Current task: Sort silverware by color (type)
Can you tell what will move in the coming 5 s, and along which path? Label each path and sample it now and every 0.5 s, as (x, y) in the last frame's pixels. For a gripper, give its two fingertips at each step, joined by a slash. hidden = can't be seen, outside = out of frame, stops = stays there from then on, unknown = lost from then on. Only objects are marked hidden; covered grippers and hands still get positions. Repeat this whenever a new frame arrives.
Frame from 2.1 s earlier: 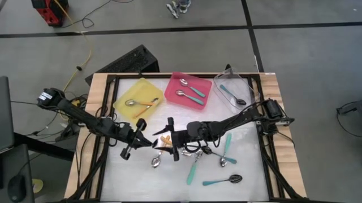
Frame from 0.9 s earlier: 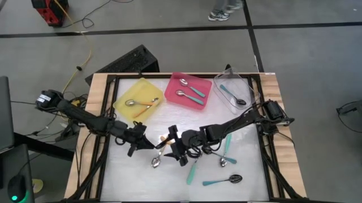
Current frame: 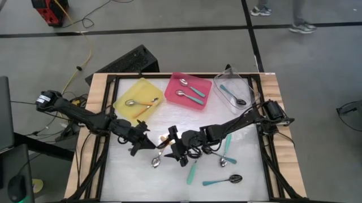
black spoon with blue handle: (150, 148) (149, 148) (149, 147) (151, 146) (154, 145) (157, 144) (161, 137) (167, 126) (181, 112) (202, 99) (217, 89)
robot's left gripper: (156, 147)/(156, 147) (154, 148)/(154, 148) (155, 147)/(155, 147) (155, 146)/(155, 146) (156, 146)/(156, 146) (158, 142)/(158, 143) (159, 136)/(158, 141) (152, 120)/(150, 125) (148, 119)/(146, 124) stops
robot's right gripper: (164, 156)/(161, 144) (166, 154)/(162, 142) (165, 150)/(163, 140) (164, 147)/(163, 143) (164, 146)/(163, 145) (164, 146)/(164, 146) (168, 147)/(168, 146) (181, 134)/(181, 134) (192, 121)/(192, 121) (211, 104)/(211, 104) (227, 92)/(227, 91)

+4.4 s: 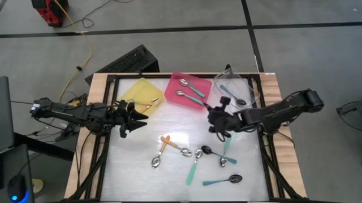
black spoon with blue handle: (199, 100) (214, 91) (228, 82) (232, 83) (233, 88) (236, 93) (235, 95) stops
robot's right gripper: (208, 107)/(208, 107) (225, 92)/(225, 92) (233, 90)/(233, 90) (232, 97)/(232, 97) (235, 98)/(235, 98) (239, 99)/(239, 99) (238, 103)/(238, 102) (237, 103)/(239, 102) (236, 101)/(238, 99) (228, 93)/(233, 89) (213, 124)/(216, 119)

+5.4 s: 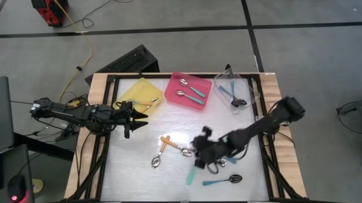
silver spoon with orange handle: (176, 147) (176, 147) (176, 147) (176, 147) (178, 144) (178, 144) (178, 144) (172, 137) (163, 125) (157, 114) (154, 123)
robot's right gripper: (189, 149)/(190, 142) (173, 153)/(175, 144) (175, 148)/(177, 140) (176, 149)/(178, 140) (178, 147)/(180, 140) (180, 145)/(180, 142) (178, 143)/(179, 141) (172, 139)/(173, 138) (163, 124)/(164, 122) (158, 116)/(160, 114) (154, 123)/(155, 121)

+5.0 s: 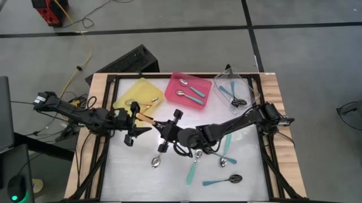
silver spoon with orange handle: (154, 123) (154, 124) (154, 122) (154, 120) (152, 116) (145, 113) (141, 110) (142, 109) (143, 106) (140, 98) (136, 95)
robot's left gripper: (153, 119)/(152, 127) (154, 119)/(153, 126) (153, 121)/(153, 122) (153, 118)/(153, 119) (151, 115)/(151, 116) (143, 110)/(143, 110) (138, 107)/(138, 108) (141, 108)/(140, 108) (143, 105)/(143, 106) (138, 94)/(139, 95) (138, 94)/(138, 95)
robot's right gripper: (154, 123)/(155, 121) (154, 125)/(155, 122) (154, 124)/(155, 121) (155, 124)/(159, 117) (173, 127)/(176, 120) (209, 114)/(212, 108) (215, 125)/(218, 120) (190, 151)/(189, 145) (195, 142)/(195, 136) stops

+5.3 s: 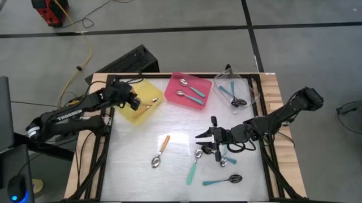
silver spoon with orange handle: (132, 95) (130, 97) (129, 98) (129, 99) (129, 99) (132, 101) (133, 101) (134, 101) (134, 101) (134, 102) (137, 105)
robot's left gripper: (136, 94)/(137, 95) (136, 93)/(137, 93) (136, 97)/(136, 98) (136, 98)/(136, 99) (136, 99)/(136, 99) (136, 100)/(136, 101) (137, 101)/(137, 101) stops

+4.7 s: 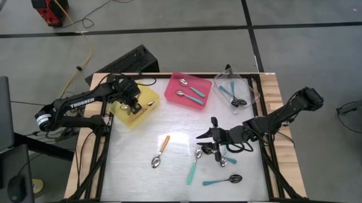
silver spoon with orange handle: (134, 102) (139, 108) stops
robot's left gripper: (137, 100)/(138, 102) (136, 98)/(139, 102) (147, 93)/(149, 96) (136, 93)/(136, 98) (132, 102)/(131, 107) (135, 113)/(132, 119) (128, 117)/(124, 124) (121, 106)/(119, 112) (126, 109)/(125, 115) (126, 107)/(124, 113) (123, 106)/(122, 112)
robot's right gripper: (197, 143)/(196, 138) (197, 143)/(196, 138) (196, 142)/(196, 137) (196, 135)/(196, 129) (219, 119)/(218, 112) (215, 122)/(215, 117) (217, 117)/(217, 111) (224, 112)/(224, 107) (218, 119)/(218, 114) (218, 118)/(218, 113) (239, 107)/(238, 102)

